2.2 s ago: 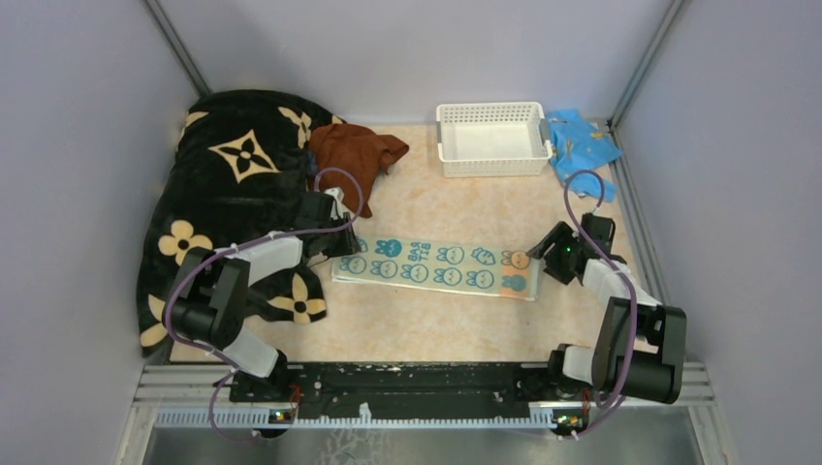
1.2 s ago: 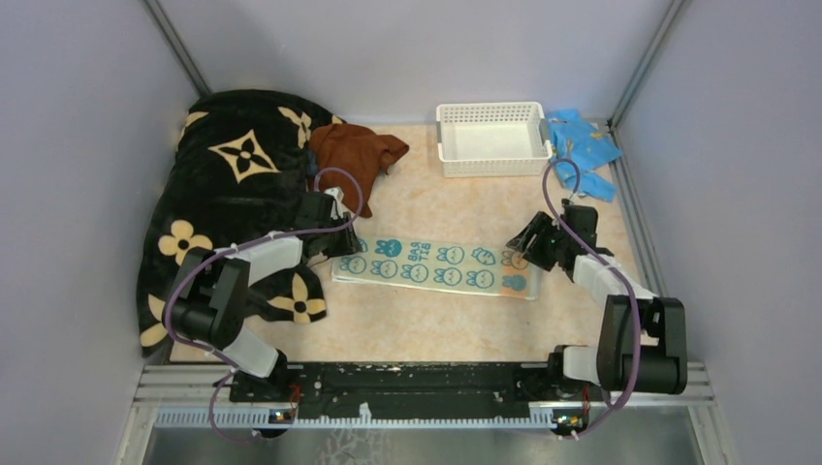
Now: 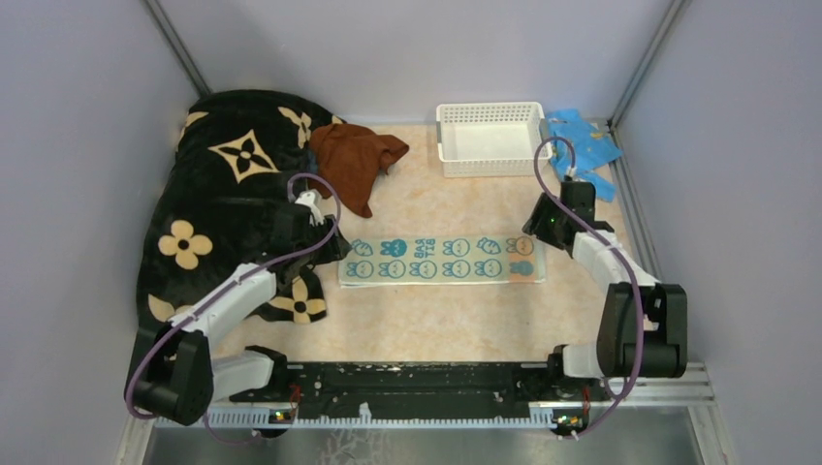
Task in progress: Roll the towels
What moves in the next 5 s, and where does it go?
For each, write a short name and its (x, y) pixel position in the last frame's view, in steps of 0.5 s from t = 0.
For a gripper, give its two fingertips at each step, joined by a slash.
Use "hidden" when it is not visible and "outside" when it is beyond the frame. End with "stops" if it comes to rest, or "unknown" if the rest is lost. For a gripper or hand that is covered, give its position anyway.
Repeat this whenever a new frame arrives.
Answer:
rabbit-print towel: (442, 261) (444, 260) (447, 260) (448, 259) (448, 259) (448, 259) (450, 259) (457, 258) (477, 253) (453, 253) (441, 254)
robot's left gripper: (333, 249)/(350, 246) (347, 233)/(353, 232) (340, 236)/(345, 234) (353, 227)/(358, 225) (352, 246)/(355, 245) (345, 238)/(358, 235) (338, 236)/(352, 233) (338, 236)/(351, 233) (350, 243)/(362, 241) (375, 258)/(385, 256) (383, 263)/(386, 262)
robot's right gripper: (525, 228)/(542, 236) (518, 228)/(531, 235) (524, 228)/(536, 236) (524, 228)/(536, 236) (526, 228)/(539, 235) (534, 235)/(551, 241) (539, 248)/(553, 253) (549, 245)/(549, 245) (569, 227)/(570, 227) (474, 234)/(475, 234) (427, 240)/(427, 240)

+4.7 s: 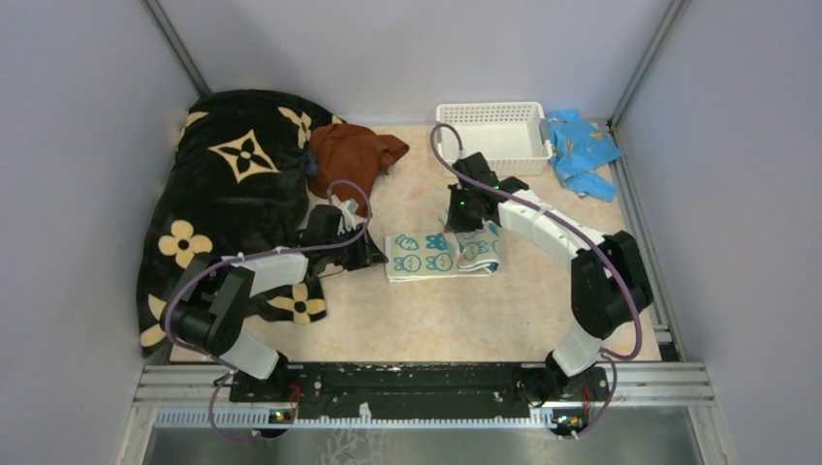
rabbit-print towel: (443, 253) (439, 254) (438, 255) (438, 255) (438, 254) (437, 254) (434, 253) (426, 254) stops
robot's left gripper: (378, 262)/(387, 259) (385, 264)/(386, 263) (386, 264)/(387, 264) (384, 265)/(387, 264) (383, 254)/(392, 253) (404, 259)/(410, 258) (397, 258)/(405, 258) (390, 253)/(400, 252) (398, 222)/(411, 223) (374, 230)/(393, 231) (395, 236)/(408, 236)
robot's right gripper: (448, 229)/(448, 230) (422, 237)/(423, 237) (410, 236)/(411, 236) (392, 243)/(404, 244) (448, 225)/(461, 229) (468, 254)/(477, 260) (466, 243)/(476, 248) (458, 233)/(466, 239) (436, 289)/(447, 290) (449, 271)/(462, 270) (446, 283)/(452, 282)

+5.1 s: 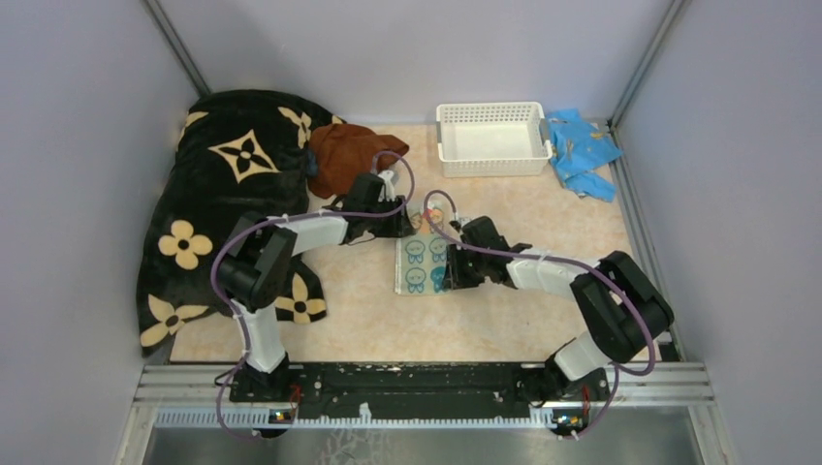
robot's left gripper: (401, 232)/(415, 233) (385, 222)/(401, 220) (344, 246)/(363, 240) (345, 270)/(363, 263) (352, 276)/(368, 267) (354, 276)/(370, 267) (363, 280)/(378, 270) (376, 274)/(381, 270) (362, 271)/(374, 264) (358, 278)/(372, 270) (374, 277)/(384, 271)
robot's right gripper: (442, 286)/(448, 285) (435, 289)/(452, 283) (420, 291)/(436, 276) (410, 294)/(418, 284) (406, 298)/(418, 285) (397, 295)/(408, 282) (398, 286)/(400, 284) (391, 291)/(393, 290) (393, 295)/(394, 294) (399, 295)/(400, 295) (399, 291)/(404, 293)

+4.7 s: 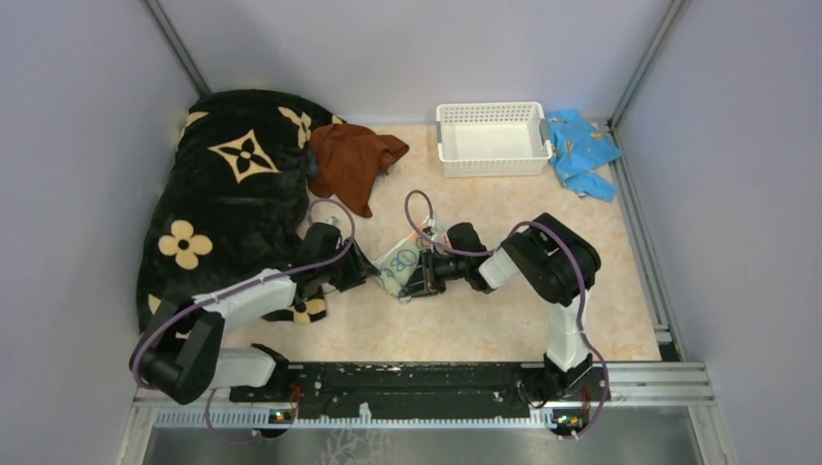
robot's left gripper: (366, 279)/(379, 272) (377, 276)/(385, 270) (378, 274)/(386, 268) (379, 273)/(387, 267) (370, 275)/(384, 265) (365, 283)/(379, 272) (380, 275)/(390, 268) (383, 273)/(392, 266) stops
robot's right gripper: (400, 294)/(401, 294) (402, 285)/(412, 284) (386, 289)/(398, 277) (397, 294)/(408, 282) (395, 287)/(398, 284) (396, 293)/(398, 293) (402, 289)/(406, 291) (390, 285)/(403, 275) (396, 296)/(406, 284) (408, 282)/(409, 280) (407, 285)/(414, 275)

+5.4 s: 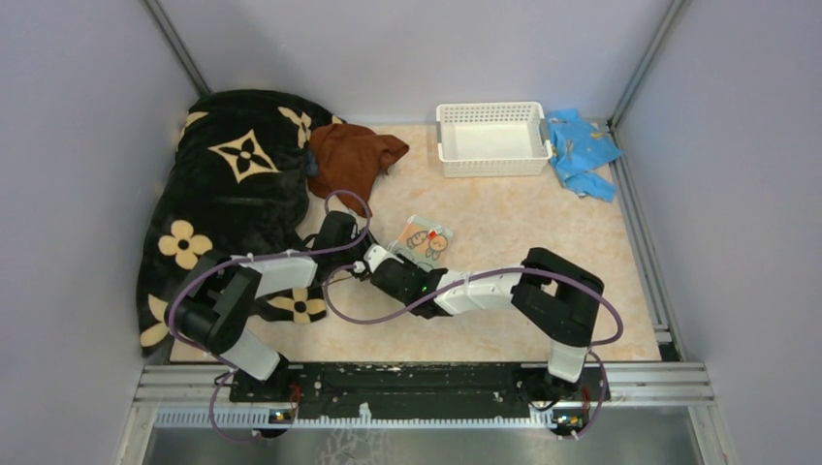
robot's left gripper: (386, 270)/(395, 263) (371, 274)/(387, 264) (367, 279)/(383, 269) (375, 273)/(388, 263) (375, 271)/(386, 260) (375, 270)/(386, 259) (367, 279)/(380, 266) (370, 272)/(383, 259) (381, 264)/(390, 256) stops
robot's right gripper: (409, 286)/(417, 275) (408, 278)/(409, 278) (401, 284)/(402, 284) (400, 277)/(405, 278) (392, 275)/(403, 262) (401, 280)/(410, 266) (401, 279)/(401, 278) (400, 284)/(401, 284) (404, 278)/(414, 275) (392, 287)/(404, 271) (401, 279)/(410, 266)

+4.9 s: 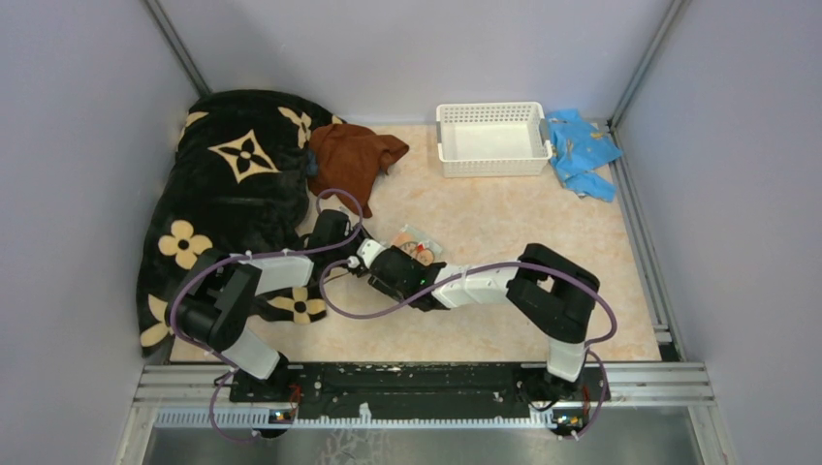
rabbit-print towel: (408, 254) (402, 261) (394, 271) (394, 271) (392, 271) hidden hidden (392, 265) (393, 272) (392, 271) hidden
robot's left gripper: (381, 264)/(391, 255) (368, 266)/(383, 254) (366, 270)/(381, 259) (371, 275)/(383, 265) (374, 272)/(386, 263) (374, 272)/(386, 262) (363, 275)/(380, 262) (374, 279)/(388, 264) (381, 274)/(389, 263) stops
robot's right gripper: (399, 283)/(410, 267) (405, 271)/(406, 269) (395, 285)/(396, 285) (395, 281)/(402, 281) (384, 281)/(397, 263) (394, 289)/(402, 271) (395, 278)/(399, 271) (394, 279)/(398, 276) (393, 282)/(397, 281) (390, 286)/(407, 268) (391, 290)/(403, 269)

